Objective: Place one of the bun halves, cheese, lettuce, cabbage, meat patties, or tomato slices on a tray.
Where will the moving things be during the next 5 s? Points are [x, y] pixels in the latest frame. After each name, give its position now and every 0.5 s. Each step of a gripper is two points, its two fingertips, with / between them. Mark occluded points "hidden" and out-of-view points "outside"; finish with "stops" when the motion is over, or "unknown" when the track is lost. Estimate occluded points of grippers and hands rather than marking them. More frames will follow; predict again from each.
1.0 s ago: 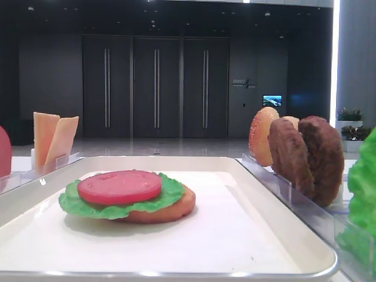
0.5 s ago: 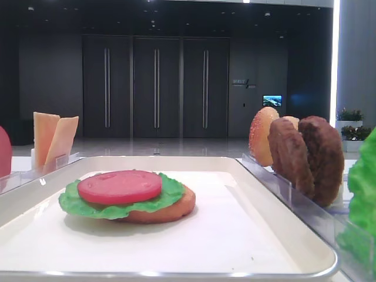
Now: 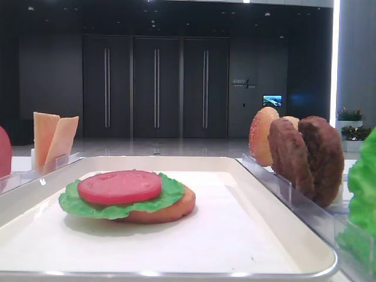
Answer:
brown meat patty: [291, 159] [291, 159] [291, 159] [291, 159] [291, 159] [291, 159] [243, 135] [192, 111] [146, 92] [128, 109] [110, 125]
robot's right gripper: outside outside outside [342, 95]/[368, 96] [256, 84]/[283, 85] [261, 142]/[291, 138] [262, 156]/[293, 151] [263, 127]/[273, 126] [124, 88]/[133, 94] [123, 124]/[132, 130] [109, 127]/[118, 134]

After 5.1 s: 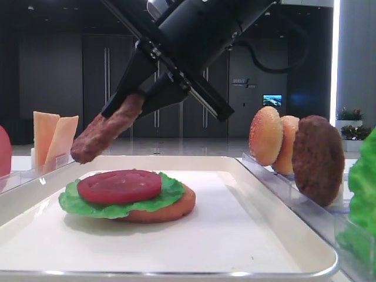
brown meat patty: [107, 127] [100, 133] [103, 150] [98, 170] [103, 178] stops
robot's right gripper: [103, 126]/[112, 133] [90, 128]/[100, 134] [93, 149]/[102, 155] [91, 147]/[111, 159] [142, 140]/[178, 162] [253, 137]/[290, 135] [359, 71]/outside outside outside outside outside

